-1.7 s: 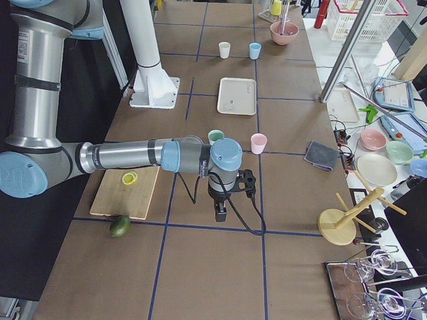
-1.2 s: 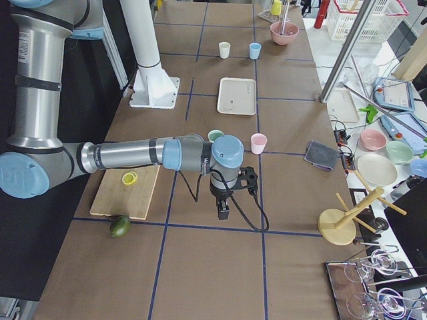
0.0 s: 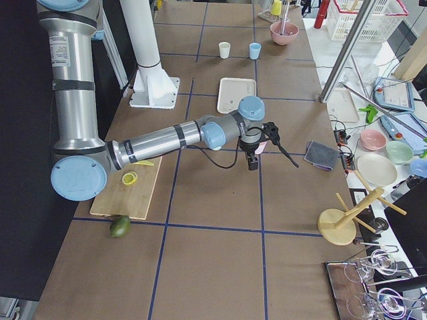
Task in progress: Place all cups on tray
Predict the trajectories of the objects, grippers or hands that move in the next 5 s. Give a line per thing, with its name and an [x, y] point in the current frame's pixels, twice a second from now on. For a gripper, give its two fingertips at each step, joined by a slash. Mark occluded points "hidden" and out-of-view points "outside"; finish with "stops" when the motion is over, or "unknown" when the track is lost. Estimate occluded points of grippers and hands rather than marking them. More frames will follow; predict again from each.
pink cup: [258, 143] [258, 143] [258, 143] [258, 143] [258, 143] [257, 136] [256, 118] [253, 109] [249, 104] stops
robot's right gripper: [245, 152]/[251, 170] [259, 127]/[263, 143] [263, 128]/[267, 143] [261, 137]/[265, 151] [258, 142]/[261, 152] [260, 142]/[260, 143] [258, 120]/[258, 121] [248, 102]/[248, 102] [247, 105]/[247, 105] [248, 105]/[247, 107] [255, 100]/[253, 112]

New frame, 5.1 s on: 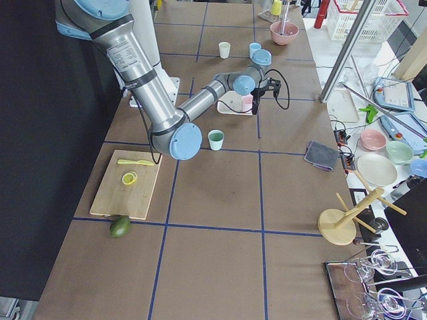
cream cup: [224, 50] [224, 50] [224, 50] [224, 50] [224, 50] [224, 50] [224, 51] [226, 57] [227, 63] [228, 71] [228, 77]
robot's left gripper: outside outside/[246, 3] [240, 15]/[240, 22] [229, 31]/[231, 38] [225, 37]/[227, 44] [223, 39]/[225, 46] [223, 44]/[224, 46] [223, 44]/[223, 45] [225, 56]/[225, 56] [226, 69]/[226, 69] [225, 71]/[226, 73]
robot's right gripper: [256, 101]/[254, 113] [263, 124]/[266, 139] [263, 149]/[269, 166] [262, 154]/[268, 171] stops

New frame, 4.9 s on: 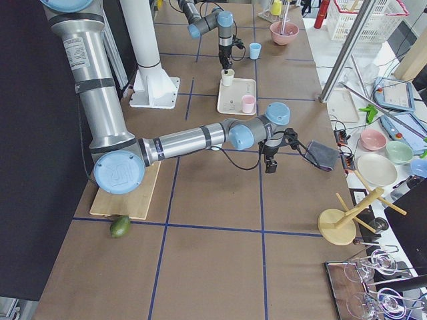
green cup: [216, 140] [216, 140] [216, 140] [216, 140] [216, 140] [216, 140] [216, 138] [216, 136] [224, 113] [228, 98] [231, 100]
robot's left gripper: [225, 71]/[226, 72] [223, 63]/[228, 69] [224, 49]/[227, 56] stops
robot's right gripper: [262, 154]/[268, 171] [260, 153]/[266, 170] [246, 140]/[249, 157] [227, 132]/[226, 148] [220, 133]/[219, 148] [216, 136]/[214, 150] [214, 143]/[214, 146] [217, 135]/[217, 135] [222, 111]/[222, 111] [227, 98]/[227, 98] [230, 100]/[229, 101]

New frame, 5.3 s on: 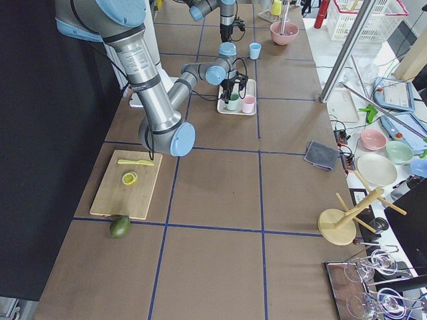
blue cup: [255, 51] [255, 51] [255, 51] [255, 51] [255, 51] [255, 51] [255, 52] [255, 59] [254, 66] [253, 74] [250, 79]
robot's left gripper: [224, 47]/[227, 55] [225, 47]/[228, 54] [235, 38]/[238, 46] [248, 32]/[250, 40] [253, 37]/[254, 44] [253, 39]/[256, 45] [254, 43]/[255, 46] [254, 46]/[254, 46] [254, 55]/[255, 55] [251, 68]/[251, 68] [247, 73]/[247, 73]
robot's right gripper: [229, 101]/[227, 104] [237, 96]/[232, 107] [243, 113]/[242, 127] [242, 133]/[244, 149] stops

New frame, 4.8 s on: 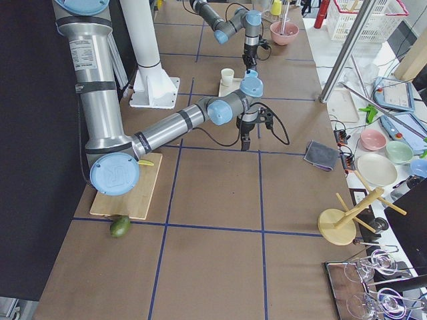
robot's left gripper: [248, 72]/[248, 72] [245, 72]/[248, 74] [244, 50]/[249, 57] [247, 25]/[247, 32] [244, 4]/[242, 11] outside outside stops
robot's right gripper: [242, 134]/[244, 150] [242, 134]/[244, 150] [242, 134]/[244, 151] [241, 149]/[245, 167] [233, 173]/[240, 193] [219, 201]/[225, 224] [217, 208]/[220, 232] stops

